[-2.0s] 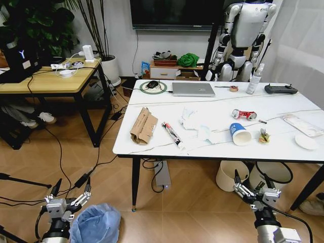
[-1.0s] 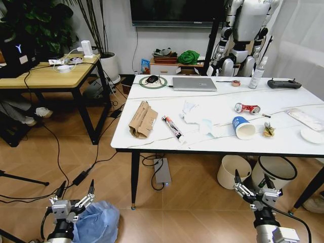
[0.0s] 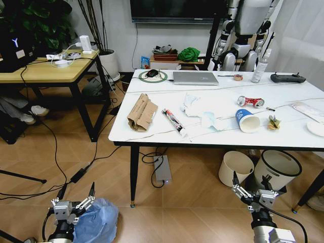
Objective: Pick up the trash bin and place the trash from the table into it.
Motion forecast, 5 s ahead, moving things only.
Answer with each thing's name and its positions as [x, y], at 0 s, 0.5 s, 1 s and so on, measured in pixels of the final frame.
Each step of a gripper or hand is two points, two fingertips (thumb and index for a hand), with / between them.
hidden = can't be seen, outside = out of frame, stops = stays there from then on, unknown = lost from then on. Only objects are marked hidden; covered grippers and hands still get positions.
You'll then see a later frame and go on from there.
trash bin with blue liner: [93, 223] [92, 222] [91, 221] [89, 220] [88, 219] [85, 217] [83, 216] [81, 216] [80, 215] stops
light blue face mask: [212, 121] [213, 117] [214, 113] [216, 109] [217, 104] [219, 100] [221, 95] [222, 90] [224, 85] [226, 80] [227, 78]
toothpaste tube: [175, 123] [175, 119] [175, 115] [176, 111] [176, 107] [176, 102] [177, 98] [177, 93] [178, 88] [178, 83] [179, 81]
crumpled brown cardboard: [142, 113] [142, 109] [142, 106] [141, 102] [140, 97] [140, 93] [140, 88] [139, 83] [139, 78] [138, 73] [138, 71]
robot's left gripper: [68, 185]/[93, 184] [68, 185]/[93, 184] [69, 185]/[93, 184] [65, 187]/[89, 185] [66, 187]/[91, 185] [67, 186]/[92, 184] [67, 186]/[92, 184] [68, 187]/[92, 185] [67, 188]/[92, 186] [66, 192]/[90, 190] [35, 209]/[60, 204]
robot's right gripper: [261, 177]/[236, 174] [261, 176]/[236, 173] [262, 174]/[236, 171] [258, 175]/[233, 172] [258, 175]/[233, 172] [258, 175]/[233, 172] [258, 175]/[233, 173] [258, 176]/[233, 173] [258, 176]/[233, 174] [257, 177]/[232, 175] [247, 178]/[224, 176]

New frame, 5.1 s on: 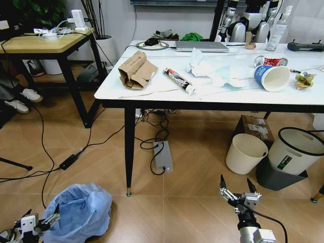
trash bin with blue liner: [77, 214] [77, 214] [77, 214] [78, 214] [79, 214] [102, 213] [123, 212] [141, 210] [135, 206] stops
light blue face mask: [227, 77] [226, 78] [226, 78] [226, 78] [226, 78] [226, 78] [226, 80] [225, 84] [223, 89] [223, 95] [223, 101]
toothpaste tube: [179, 81] [179, 82] [179, 82] [179, 82] [179, 82] [179, 82] [179, 83] [178, 86] [179, 92] [180, 97] [181, 102]
crumpled brown cardboard: [138, 70] [138, 71] [138, 71] [138, 71] [138, 71] [138, 71] [138, 73] [138, 77] [140, 82] [143, 87] [145, 92]
robot's left gripper: [32, 212]/[57, 206] [35, 218]/[58, 210] [41, 218]/[60, 211] [49, 217]/[56, 214] [54, 218]/[54, 218] [76, 206]/[76, 206] [99, 203]/[99, 203] [112, 195]/[112, 195] [107, 193]/[107, 193] stops
robot's right gripper: [246, 180]/[223, 178] [246, 182]/[224, 180] [246, 182]/[224, 179] [247, 181]/[225, 178] [248, 180]/[225, 178] [247, 179]/[224, 177] [247, 179]/[224, 177] [250, 180]/[227, 178] [252, 180]/[228, 178] [252, 178]/[228, 175] [270, 183]/[244, 181]

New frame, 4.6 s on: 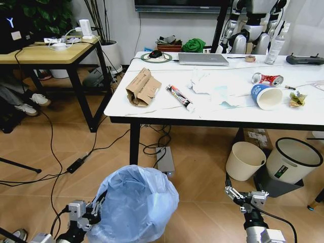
trash bin with blue liner: [134, 206] [135, 208] [135, 208] [137, 207] [138, 207] [139, 207] [140, 207] [140, 208] [140, 208] [135, 206] [130, 205]
light blue face mask: [223, 97] [223, 102] [224, 107] [224, 111] [225, 116] [225, 121] [225, 125] [226, 129] [226, 132] [229, 137] [230, 138]
toothpaste tube: [180, 98] [181, 103] [183, 108] [184, 111] [186, 116] [187, 120] [188, 123] [189, 127] [191, 131] [195, 135] [196, 136]
crumpled brown cardboard: [143, 88] [146, 93] [148, 97] [151, 101] [153, 105] [155, 109] [157, 112] [159, 116] [161, 120] [165, 123] [167, 123]
seated woman's hand: outside outside outside outside outside outside outside [2, 31]/[0, 25] [3, 31]/[0, 24] [11, 32]/[5, 25] [15, 33]/[9, 26]
robot's left gripper: [106, 192]/[106, 192] [107, 193]/[107, 193] [108, 194]/[108, 194] [109, 193]/[109, 193] [110, 193]/[110, 193] [111, 192]/[111, 192] [112, 193]/[112, 193] [113, 193]/[113, 193] [112, 193]/[112, 194] [106, 192]/[106, 192] [100, 193]/[101, 193]
robot's right gripper: [252, 178]/[229, 176] [278, 184]/[250, 181] [282, 181]/[253, 178] [280, 180]/[252, 177] [281, 179]/[252, 175] [281, 178]/[253, 174] [282, 176]/[253, 172] [283, 176]/[254, 172] [284, 173]/[255, 169] [281, 161]/[253, 157] [258, 142]/[235, 142]

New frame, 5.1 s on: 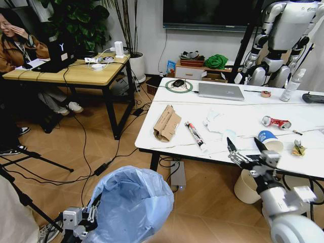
trash bin with blue liner: [130, 205] [130, 206] [132, 206] [133, 206] [137, 206] [145, 208] [144, 210] [141, 210] [140, 210] [140, 208] [140, 207]
light blue face mask: [230, 138] [230, 138] [230, 138] [230, 138] [230, 137] [179, 150] [157, 172] [146, 194] [141, 203] [141, 201] [141, 200]
seated woman's hand: [15, 33]/[10, 26] [17, 33]/[13, 28] [20, 32]/[15, 27] [22, 32]/[16, 27] [22, 32]/[17, 27] [22, 32]/[17, 28] [22, 32]/[17, 28] [22, 32]/[16, 27] [21, 32]/[17, 28] [21, 33]/[17, 30] [20, 34]/[18, 31]
robot's left gripper: [100, 195]/[100, 195] [99, 196]/[99, 196] [103, 195]/[103, 195] [104, 195]/[104, 195] [106, 194]/[107, 194] [116, 196]/[116, 196] [116, 195]/[116, 195] [115, 196]/[115, 196] [110, 198]/[110, 198] stops
robot's right gripper: [252, 139]/[229, 140] [243, 135]/[222, 136] [248, 137]/[232, 138] [238, 138]/[232, 138] [239, 135]/[239, 135] [188, 138]/[188, 138] [149, 188]/[149, 188] [155, 183]/[147, 193] [186, 130]/[169, 137] [209, 131]/[192, 135] [206, 138]/[190, 143]

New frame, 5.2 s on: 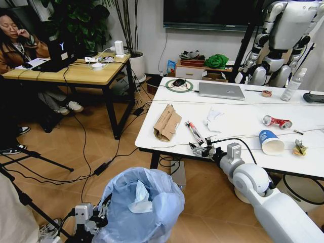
toothpaste tube: [196, 136] [195, 136] [165, 151] [135, 166] [119, 184] [121, 203] [121, 200] [118, 199] [117, 197] stops
seated woman's hand: [20, 34]/[18, 31] [20, 33]/[17, 29] [21, 32]/[17, 27] [21, 32]/[16, 25] [21, 31]/[16, 24] [22, 31]/[15, 24] [22, 31]/[16, 25] [24, 30]/[18, 24] [25, 29]/[20, 24] [26, 29]/[22, 25] [27, 27]/[28, 21]
robot's right gripper: [205, 140]/[191, 144] [200, 142]/[195, 143] [199, 128]/[199, 128] [138, 174]/[138, 174] [131, 189]/[128, 191] [144, 162]/[131, 175] [175, 132]/[157, 137] [166, 125]/[147, 130] [163, 120]/[144, 126] [176, 121]/[158, 126] [176, 126]/[162, 130]

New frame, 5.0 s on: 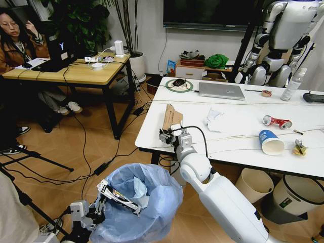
trash bin with blue liner: [137, 203] [138, 203] [139, 202] [135, 201] [132, 200] [131, 198] [128, 196] [127, 197] [131, 202] [136, 206] [138, 209]
toothpaste tube: [119, 197] [119, 197] [120, 197] [118, 195] [116, 193] [114, 192] [112, 191] [111, 192] [115, 197] [118, 202] [120, 205]
crumpled brown cardboard: [172, 123] [174, 121] [166, 116] [139, 133] [113, 160] [109, 164] [110, 168] [113, 174] [119, 183] [126, 192] [130, 198]
robot's left gripper: [107, 192]/[107, 192] [107, 192]/[108, 192] [108, 192]/[108, 192] [105, 189]/[106, 189] [103, 189]/[103, 189] [101, 187]/[101, 187] [97, 185]/[97, 185] [98, 185]/[98, 185] [104, 186]/[104, 186] [103, 199]/[104, 199] [111, 200]/[111, 200]
robot's right gripper: [176, 126]/[162, 130] [174, 128]/[168, 129] [173, 126]/[173, 126] [149, 152]/[148, 152] [131, 174]/[131, 174] [128, 181]/[128, 181] [131, 180]/[129, 181] [145, 168]/[132, 178] [173, 139]/[154, 147] [190, 140]/[171, 144] [200, 145]/[180, 149]

